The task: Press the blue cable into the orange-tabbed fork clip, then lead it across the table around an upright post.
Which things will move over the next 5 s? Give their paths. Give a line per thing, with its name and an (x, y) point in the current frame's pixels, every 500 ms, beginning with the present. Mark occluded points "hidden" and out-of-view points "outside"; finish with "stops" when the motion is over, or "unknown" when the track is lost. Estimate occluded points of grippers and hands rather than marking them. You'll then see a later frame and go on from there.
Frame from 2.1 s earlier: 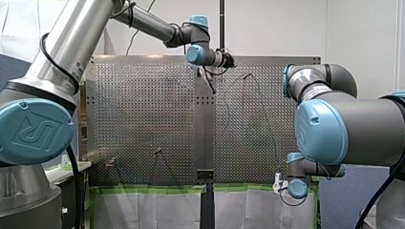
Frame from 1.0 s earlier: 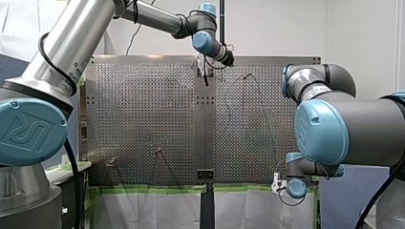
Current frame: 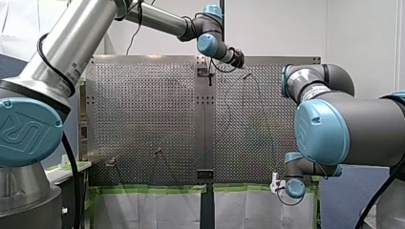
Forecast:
robot's left gripper: (243, 61) (243, 69) (242, 69) (236, 70) (228, 71) (228, 71) (226, 69) (236, 76) (241, 64) (244, 79) (239, 78)

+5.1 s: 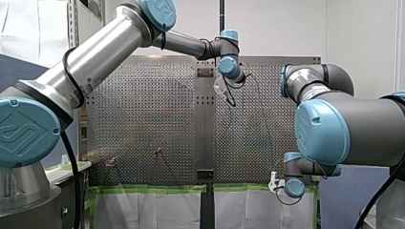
robot's left gripper: (240, 78) (237, 86) (233, 94) (227, 105) (225, 121) (223, 132) (212, 144) (202, 153) (197, 158) (196, 156) (191, 165)

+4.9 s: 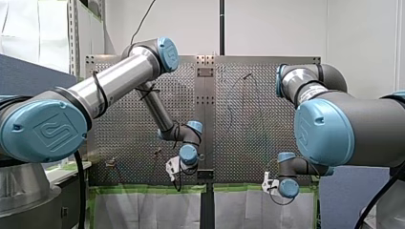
blue cable: (228, 125) (228, 125) (227, 125) (227, 125) (227, 125) (225, 124) (222, 122) (217, 119) (212, 116) (208, 113) (208, 114)
robot's left gripper: (192, 164) (187, 167) (186, 165) (179, 168) (176, 171) (175, 169) (170, 176) (160, 176) (148, 177) (140, 177) (140, 172)

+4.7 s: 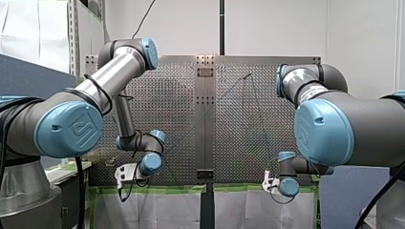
robot's left gripper: (139, 176) (141, 169) (140, 169) (141, 160) stops

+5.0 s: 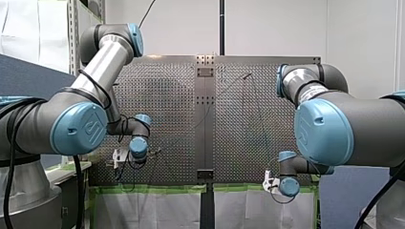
blue cable: (208, 114) (208, 114) (208, 114) (210, 115) (214, 118) stops
robot's left gripper: (141, 159) (141, 156) (140, 163) (138, 169) (142, 161) (145, 162) (149, 149) (150, 152) (149, 160) stops

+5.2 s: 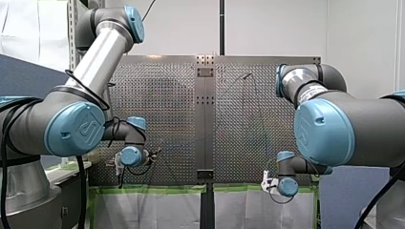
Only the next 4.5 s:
robot's left gripper: (149, 158) (151, 163) (153, 168) (153, 166) (159, 160) (161, 162) (166, 164) stops

